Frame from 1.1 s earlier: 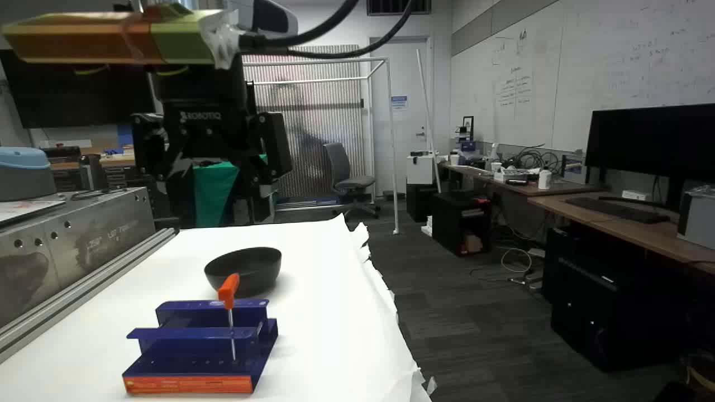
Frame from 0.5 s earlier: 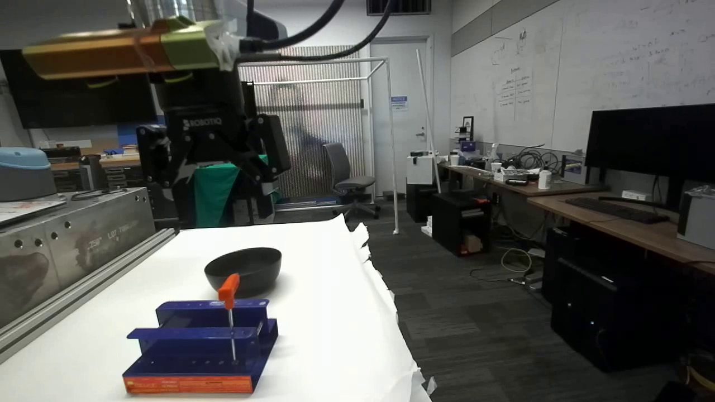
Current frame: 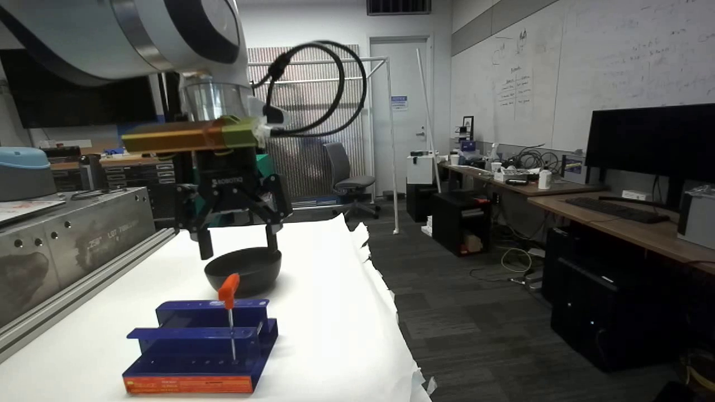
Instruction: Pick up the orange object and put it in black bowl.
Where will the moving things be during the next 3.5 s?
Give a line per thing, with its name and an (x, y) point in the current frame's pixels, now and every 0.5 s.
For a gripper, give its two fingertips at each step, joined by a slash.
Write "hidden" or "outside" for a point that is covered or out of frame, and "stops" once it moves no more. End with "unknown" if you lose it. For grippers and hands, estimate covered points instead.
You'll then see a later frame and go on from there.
orange T-handle hex key: (230, 306) (230, 306) (230, 307) (242, 263) (254, 220) (257, 215) (254, 236) (251, 257)
blue tool rack with orange label: (202, 347) (202, 347) (202, 347) (208, 343) (214, 339) stops
gripper: (271, 252)/(210, 258) (261, 289)/(209, 287) (239, 300)/(220, 299) (248, 246)/(236, 245) (252, 184)/(242, 181) (266, 216)/(260, 211) (242, 251)/(238, 245) (257, 267)/(242, 246)

